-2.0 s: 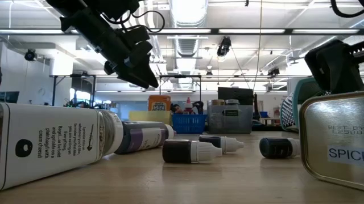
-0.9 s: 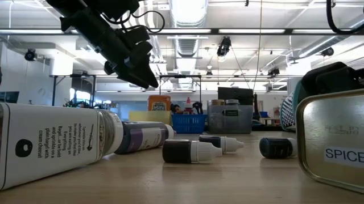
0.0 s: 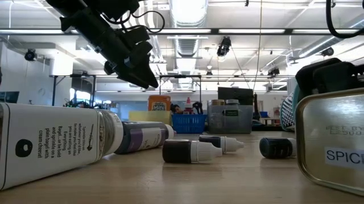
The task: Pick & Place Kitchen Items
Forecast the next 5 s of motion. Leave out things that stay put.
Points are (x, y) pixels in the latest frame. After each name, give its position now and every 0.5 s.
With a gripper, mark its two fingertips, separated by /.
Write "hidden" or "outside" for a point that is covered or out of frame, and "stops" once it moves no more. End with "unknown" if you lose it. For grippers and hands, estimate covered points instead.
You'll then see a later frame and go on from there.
red smoked paprika tin: (341, 141) (341, 141) (317, 107) (293, 73) (260, 81) (241, 107) (247, 117) stops
robot's right gripper: outside/(338, 133) outside/(343, 130) outside/(336, 91) (341, 47)/(287, 46) (283, 76)/(249, 71) (259, 103)/(230, 99) (264, 116)/(235, 115) (267, 114)/(231, 112) (264, 92)/(229, 87) (254, 49)/(231, 48) (257, 13)/(247, 25)

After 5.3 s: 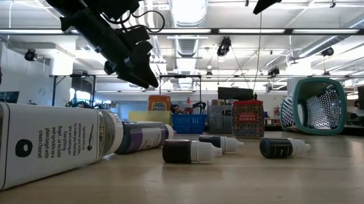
robot's right gripper: outside/(255, 14) (257, 15)/(259, 30) (255, 52)/(256, 61) (253, 78)/(254, 82) (249, 95)/(252, 98) (244, 100)/(248, 103) (239, 113)/(242, 112) (243, 115)/(244, 115) (242, 114)/(244, 114) (242, 114)/(243, 114) (242, 109)/(243, 108)

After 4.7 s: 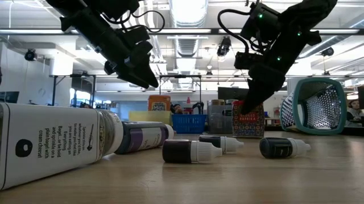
red smoked paprika tin: (248, 119) (247, 103) (242, 80) (238, 69) (239, 78) (233, 92) (233, 102) (234, 113) (234, 117) stops
robot's right gripper: (242, 114)/(244, 114) (241, 97)/(241, 97) (237, 74)/(236, 74) (234, 63)/(233, 63) (233, 72)/(234, 72) (228, 89)/(229, 88) (226, 100)/(226, 99) (227, 112)/(228, 110) (229, 117)/(231, 115) stops

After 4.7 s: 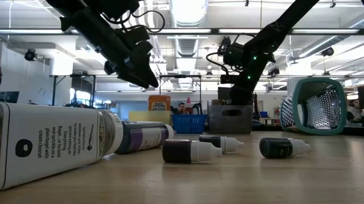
robot's right gripper: (229, 118)/(232, 115) (229, 117)/(232, 114) (229, 108)/(232, 106) (228, 91)/(232, 92) (227, 71)/(231, 75) (226, 53)/(227, 58) (236, 36)/(234, 42) (260, 5)/(254, 13) (317, 13)/(303, 22) (323, 73)/(312, 75) (330, 97)/(304, 98)

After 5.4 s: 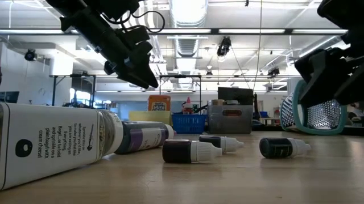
dark teal dropper bottle with white cap: (283, 148) (283, 148) (283, 148) (283, 148) (285, 148) (285, 148) (286, 138) (276, 107) (270, 109) (263, 111) (257, 114)
robot's right gripper: (334, 101)/(303, 105) (319, 105)/(296, 109) (319, 135)/(294, 134) (310, 158)/(289, 153) (306, 157)/(294, 154) (303, 156)/(296, 154) (305, 146)/(299, 144) (287, 96)/(282, 95) (257, 80)/(254, 79) (259, 99)/(256, 99) (260, 107)/(257, 107)

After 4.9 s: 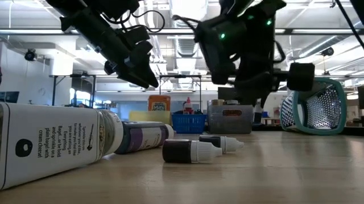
dark teal dropper bottle with white cap: (258, 112) (256, 119) (256, 124) (257, 127) (255, 129) (254, 133) stops
robot's right gripper: (261, 105)/(258, 105) (260, 113)/(256, 112) (260, 116)/(256, 116) (260, 121)/(254, 121) (263, 122)/(251, 121) (265, 115)/(256, 114) (246, 86)/(243, 86) (256, 103)/(254, 102) (264, 122)/(249, 120) (260, 133)/(249, 131) (259, 138)/(253, 137)

